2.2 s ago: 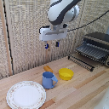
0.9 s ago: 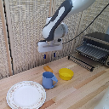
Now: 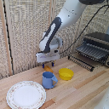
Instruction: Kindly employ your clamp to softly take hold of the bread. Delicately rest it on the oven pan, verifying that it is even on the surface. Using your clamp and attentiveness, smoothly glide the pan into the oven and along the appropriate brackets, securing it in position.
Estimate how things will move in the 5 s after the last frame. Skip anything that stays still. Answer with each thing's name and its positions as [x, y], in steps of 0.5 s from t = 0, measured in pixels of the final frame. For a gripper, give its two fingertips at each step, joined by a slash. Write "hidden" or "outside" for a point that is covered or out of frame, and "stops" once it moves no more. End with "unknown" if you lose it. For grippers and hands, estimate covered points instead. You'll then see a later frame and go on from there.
golden bread piece: [48, 69] [49, 69] [49, 67] [49, 61] [52, 51] [60, 46] [68, 40] [75, 35] [82, 38] [89, 41] [91, 43]
gripper: [53, 66]/[44, 67] [53, 69]/[45, 70] [52, 68]/[46, 69] [52, 59]/[46, 60] [55, 50]/[49, 50] [64, 43]/[58, 43] [71, 39]/[66, 38] [80, 35]/[75, 34] [88, 37]/[83, 36] [95, 41]/[90, 39] [96, 44]/[91, 43]

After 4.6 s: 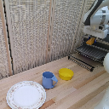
golden bread piece: [91, 41] [91, 44] [90, 46] [89, 49] [89, 50] stops
gripper: [96, 42]/[91, 40] [96, 44]/[91, 43] [95, 47]/[90, 45] [95, 49]/[89, 47] [96, 42]/[88, 39] [99, 31]/[90, 29] [103, 29]/[93, 28] [99, 31]/[89, 31] [97, 32]/[87, 33] [97, 31]/[87, 32] [100, 29]/[90, 33]

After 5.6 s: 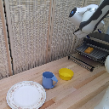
golden bread piece: [89, 50] [89, 50] [89, 50] [89, 50] [89, 50] [89, 50] hidden hidden hidden hidden [91, 48]
ridged metal oven pan: [93, 51] [93, 51] [93, 51] [93, 51] [93, 51] [93, 51] [93, 51] [93, 51] [93, 51] [93, 51] [95, 49]
gripper: [100, 32]/[91, 37] [97, 36]/[88, 42] [94, 39]/[87, 46] [91, 43]/[86, 50] [86, 43]/[82, 51] [80, 46]/[77, 54] [85, 48]/[82, 56] [87, 50]/[84, 56] [85, 53]/[84, 55] [86, 52]/[85, 53] [87, 49]/[87, 51]

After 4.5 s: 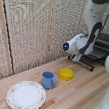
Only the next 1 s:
ridged metal oven pan: [93, 51] [95, 49] [97, 49]
gripper: [86, 52]/[85, 53] [87, 49]/[87, 51] [88, 49]/[88, 51]

